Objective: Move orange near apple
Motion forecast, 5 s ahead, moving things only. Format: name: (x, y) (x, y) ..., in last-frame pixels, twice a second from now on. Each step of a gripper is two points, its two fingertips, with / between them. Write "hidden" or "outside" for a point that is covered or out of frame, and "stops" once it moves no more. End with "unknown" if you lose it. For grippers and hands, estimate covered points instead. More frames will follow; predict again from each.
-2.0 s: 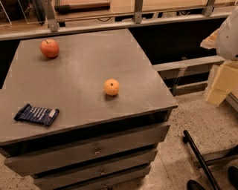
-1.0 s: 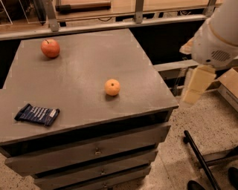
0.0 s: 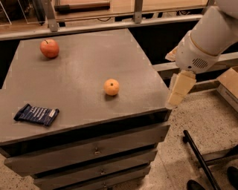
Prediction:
robot gripper: (169, 107)/(166, 58) (151, 103)/(153, 56) (134, 97)/(139, 52) (118, 99)/(125, 54) (106, 102)/(115, 59) (102, 107)/(111, 65) (105, 106)/(115, 65) (106, 107)/(115, 67) (105, 105)/(113, 73) (104, 100)/(110, 79) (103, 97)/(107, 81)

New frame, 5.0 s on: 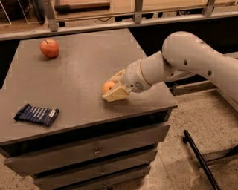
orange: (110, 89) (109, 89) (107, 89) (102, 77) (96, 65) (92, 56) (91, 53) (85, 52) (78, 52) (75, 52) (70, 51)
robot gripper: (103, 97)/(107, 81) (103, 97)/(106, 81) (101, 96)/(105, 81) (96, 84)/(100, 69) (90, 72)/(95, 57) (86, 63)/(91, 48) (85, 59)/(91, 46) (80, 58)/(85, 45) (74, 58)/(78, 46) (70, 57)/(74, 46) (65, 56)/(70, 46)

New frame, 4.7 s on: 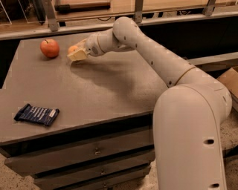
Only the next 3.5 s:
orange: (74, 52) (69, 51) (66, 52) (65, 52) (64, 53) (54, 57) (48, 60) (45, 60)
robot gripper: (68, 56)/(73, 46) (63, 56)/(68, 46) (60, 57)/(65, 46) (58, 57)/(64, 46) (57, 58)/(62, 47) (56, 65)/(69, 42) (57, 66)/(73, 39) (59, 65)/(75, 38)

